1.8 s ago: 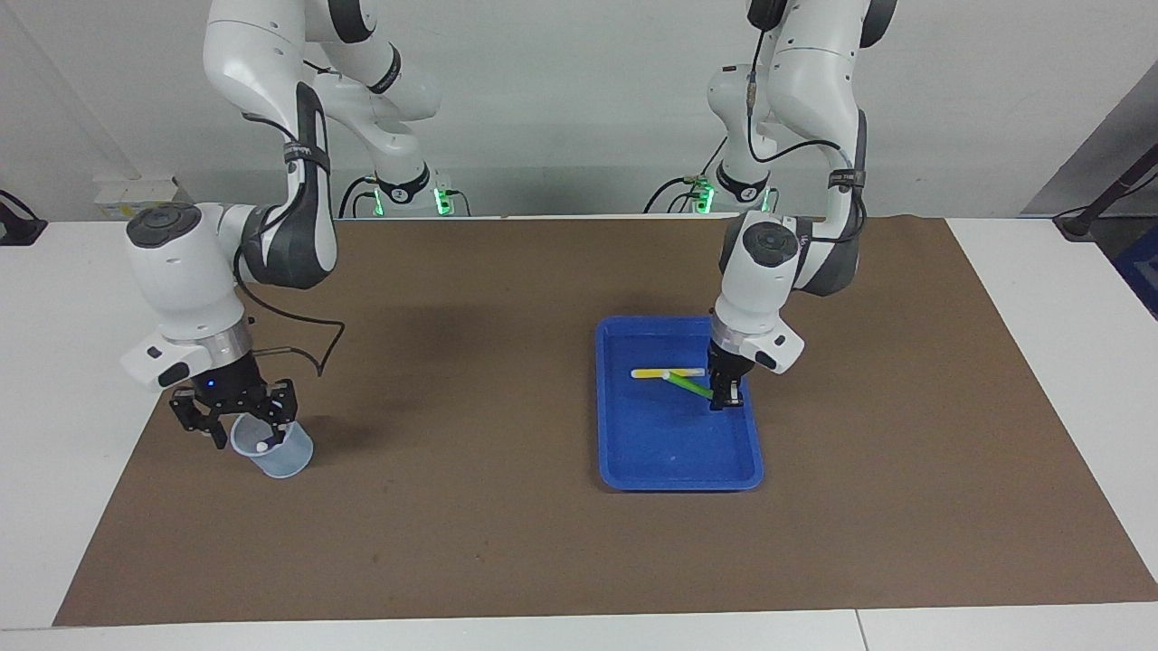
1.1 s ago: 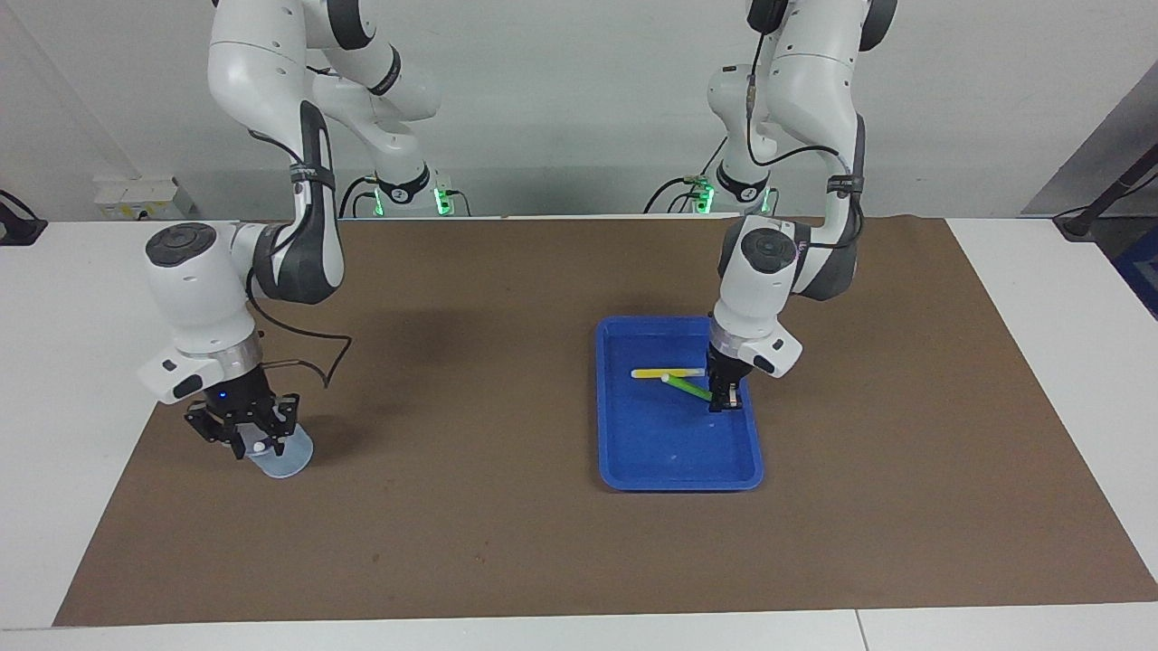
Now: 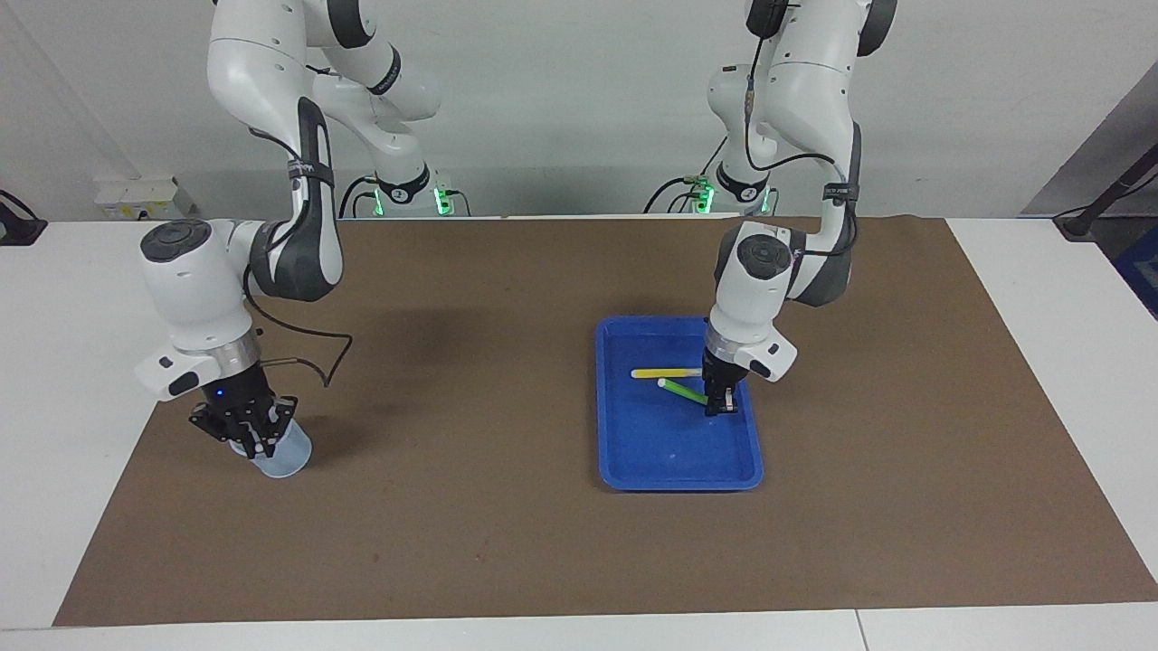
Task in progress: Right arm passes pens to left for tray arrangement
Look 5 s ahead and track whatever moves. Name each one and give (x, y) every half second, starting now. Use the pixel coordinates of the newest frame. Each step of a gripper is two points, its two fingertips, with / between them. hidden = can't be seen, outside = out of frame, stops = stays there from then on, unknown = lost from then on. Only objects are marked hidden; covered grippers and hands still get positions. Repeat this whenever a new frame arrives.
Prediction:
purple pen: (266, 447) (266, 443) (266, 419) (294, 374) (409, 346) (489, 327) (552, 310) (576, 300) stops
robot's left gripper: (710, 415)/(708, 407) (710, 412)/(708, 405) (705, 410)/(703, 402) (712, 422)/(701, 385) (713, 423)/(701, 385) (718, 420)/(705, 378) (701, 387)/(685, 343) (662, 343)/(646, 299) (656, 310)/(637, 267) (631, 302)/(611, 261) (629, 310)/(609, 271)
robot's right gripper: (256, 455)/(269, 454) (252, 452)/(264, 451) (228, 410)/(241, 409) (257, 382)/(268, 383) (370, 358)/(377, 363) (459, 325)/(462, 331) (514, 308)/(514, 317) (535, 298)/(535, 306) stops

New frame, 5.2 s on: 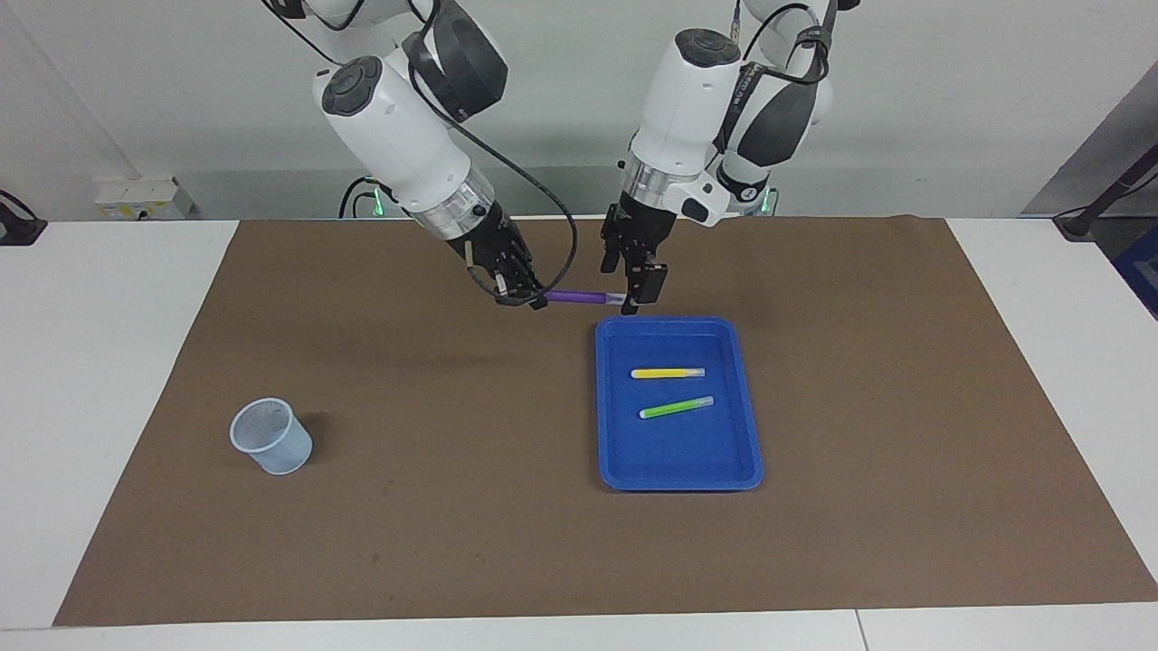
purple pen: (584, 297) (584, 297) (584, 296) (584, 293) (584, 293) (583, 293) (583, 293) (607, 305) (646, 328) (677, 366) (683, 389)
robot's left gripper: (629, 313)/(608, 275) (625, 312)/(608, 281) (622, 309)/(610, 289) (621, 304)/(615, 295) (620, 303)/(615, 294) (618, 301)/(614, 293) (620, 300)/(616, 293) (643, 311)/(640, 303) (686, 340)/(684, 331) (718, 372)/(716, 364) (721, 416)/(719, 407)
robot's right gripper: (540, 296)/(541, 305) (540, 296)/(541, 305) (540, 295)/(541, 304) (541, 294)/(541, 303) (541, 294)/(541, 303) (537, 278)/(540, 315) (527, 275)/(537, 318) (489, 284)/(520, 316) (400, 292)/(449, 307) (310, 277)/(370, 287) (276, 240)/(342, 249)

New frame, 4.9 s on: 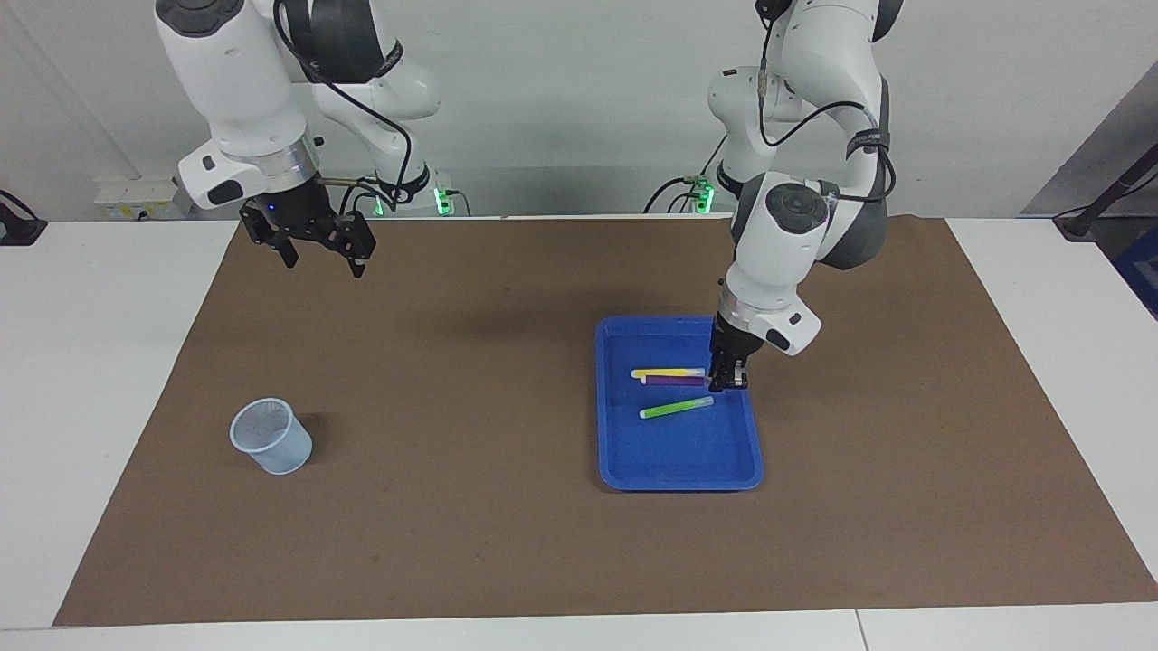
purple pen: (682, 380) (685, 410) (684, 426) stops
robot's left gripper: (719, 404)/(717, 396) (720, 427)/(719, 419) (716, 435)/(714, 426) (711, 438)/(709, 430) (709, 437)/(707, 429) (709, 435)/(707, 427) (710, 435)/(708, 427) (717, 448)/(709, 411) (719, 449)/(710, 405) (728, 450)/(718, 405) (759, 432)/(745, 386)

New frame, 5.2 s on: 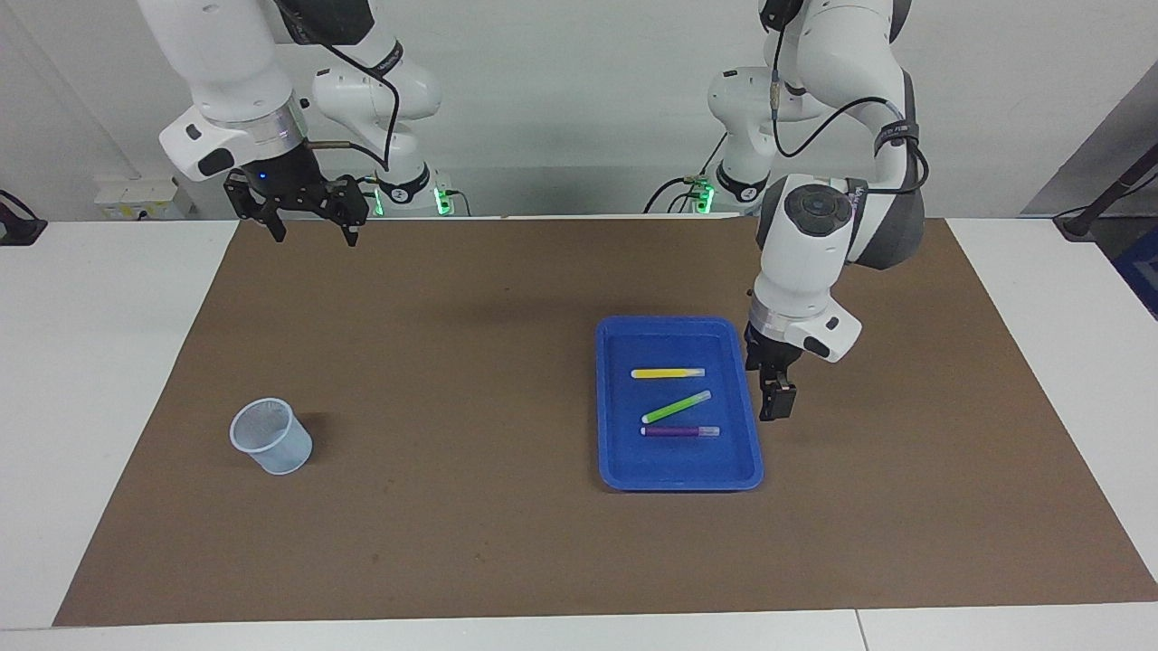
robot's left gripper: (768, 418)/(753, 372) (754, 413)/(735, 368) (715, 414)/(693, 375) (704, 410)/(692, 389) (702, 414)/(689, 393) stops

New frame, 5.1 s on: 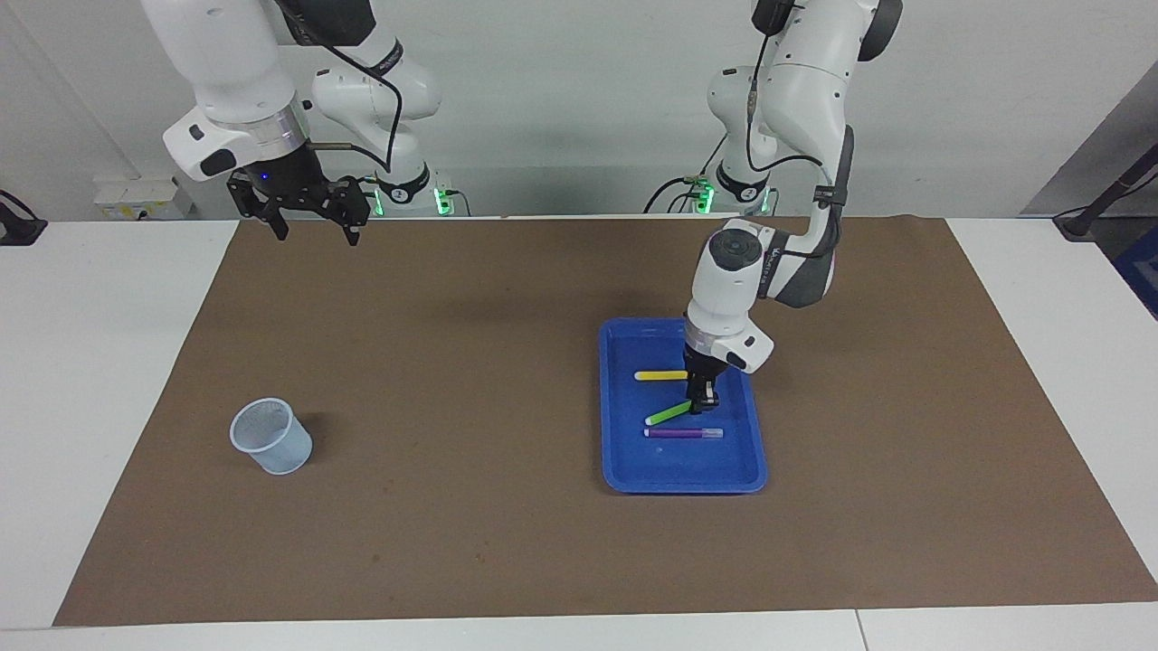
robot's left gripper: (696, 414)/(692, 398) (697, 410)/(694, 396) (698, 407)/(696, 396) (701, 414)/(697, 389) (705, 416)/(699, 375) (717, 416)/(709, 373) (755, 400)/(743, 355) (808, 365)/(805, 319) (876, 300)/(892, 259) (898, 245)/(940, 216) (902, 216)/(954, 196)

